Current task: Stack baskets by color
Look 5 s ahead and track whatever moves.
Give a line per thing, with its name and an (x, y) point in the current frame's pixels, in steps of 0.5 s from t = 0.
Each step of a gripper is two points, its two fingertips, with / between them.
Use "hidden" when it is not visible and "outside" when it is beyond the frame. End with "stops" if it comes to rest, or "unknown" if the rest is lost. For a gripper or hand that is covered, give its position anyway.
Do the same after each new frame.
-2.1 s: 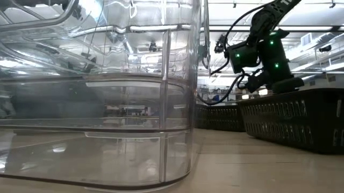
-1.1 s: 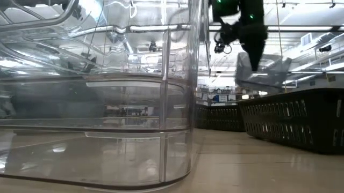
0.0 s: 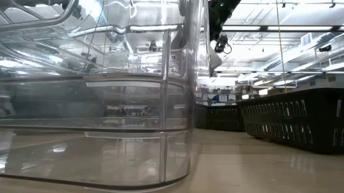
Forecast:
small gray basket: (200, 58) (188, 60) (183, 71) (190, 95) (190, 100) (182, 112) stops
robot's left gripper: outside outside outside outside outside outside (92, 26)/(91, 25) (92, 44)/(92, 43) (100, 74)/(101, 73) (97, 85)/(98, 84) (88, 92)/(90, 91)
robot's right gripper: (193, 51)/(193, 51) (177, 60)/(177, 60) (178, 76)/(178, 76) (191, 90)/(191, 90) (191, 90)/(191, 90) (196, 84)/(196, 84) (198, 50)/(199, 50) (220, 59)/(220, 60) (242, 59)/(241, 61) (256, 51)/(254, 55) (260, 55)/(258, 59)

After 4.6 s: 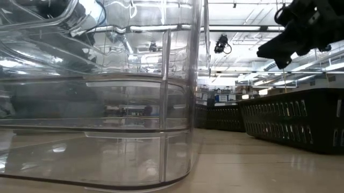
gray basket: (58, 100) (58, 100) (58, 100) (58, 100) (65, 99) (90, 89) (129, 65) (155, 62) (164, 66) (162, 76) (159, 87)
robot's left gripper: (97, 85)/(98, 84) (88, 92)/(90, 91) (87, 92)/(90, 90) (77, 98)/(79, 97) (68, 117)/(68, 117) (83, 107)/(83, 107) (125, 55)/(125, 55) (167, 42)/(167, 42) (181, 52)/(181, 52) (183, 62)/(183, 62) (175, 69)/(175, 69)

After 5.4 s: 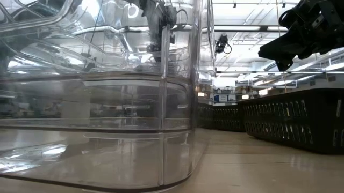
gray basket: (156, 95) (153, 98) (152, 100) (152, 100) (152, 100) (142, 99) (137, 99) (135, 98) (133, 96) (132, 99) (132, 103)
robot's left gripper: (168, 72)/(168, 72) (162, 73)/(162, 73) (166, 73)/(162, 73) (170, 74)/(166, 75) (167, 87)/(165, 87) (158, 88)/(158, 88) (161, 88)/(160, 87) (162, 87)/(157, 87) (152, 87)/(152, 87) (149, 93)/(149, 93) (155, 93)/(151, 91)

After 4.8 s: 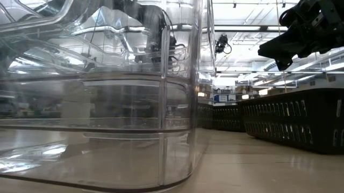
robot's left gripper: (152, 94)/(150, 93) (160, 80)/(158, 79) (168, 57)/(166, 54) (157, 42)/(156, 39) (153, 21)/(153, 20) (131, 17)/(130, 17) (105, 1)/(105, 1) outside (82, 1)/(82, 1) (76, 4)/(74, 4) (76, 5)/(75, 4)
robot's right gripper: (259, 50)/(256, 54) (259, 50)/(256, 54) (259, 50)/(256, 54) (259, 50)/(256, 53) (254, 32)/(252, 37) (244, 61)/(243, 65) (243, 83)/(242, 85) (253, 86)/(250, 89) (265, 100)/(259, 99) (270, 115)/(262, 113) (272, 122)/(270, 121)

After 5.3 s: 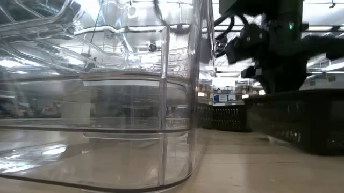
black slotted basket: (302, 119) (295, 80) (261, 64) (241, 69) (237, 80) (247, 91) (260, 101) (274, 110) stops
black slotted basket: (240, 118) (240, 118) (240, 118) (240, 118) (240, 118) (247, 118) (260, 119) (273, 120) stops
robot's right gripper: (277, 116)/(276, 116) (263, 71)/(263, 71) (237, 50)/(237, 50) (223, 55)/(223, 55) (217, 66)/(217, 66) (221, 81)/(221, 81) (238, 96)/(236, 96) (244, 96)/(239, 97) (233, 87)/(231, 86) (239, 98)/(240, 96) (249, 101)/(251, 99)

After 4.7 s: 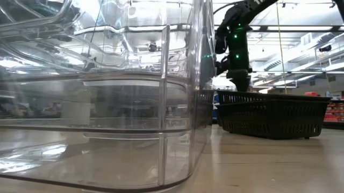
small black slotted basket: (234, 117) (234, 117) (234, 117) (234, 117) (234, 117) (234, 117) (234, 117) (232, 116) (229, 116) (227, 111) (225, 101)
robot's right gripper: (244, 98)/(245, 97) (247, 103)/(248, 101) (227, 101)/(226, 99) (218, 97)/(214, 92) (221, 100)/(214, 95) (222, 108)/(213, 103) (223, 109)/(215, 104) (222, 118)/(214, 112) (223, 117)/(218, 114) (222, 110)/(221, 109) (222, 92)/(222, 92)

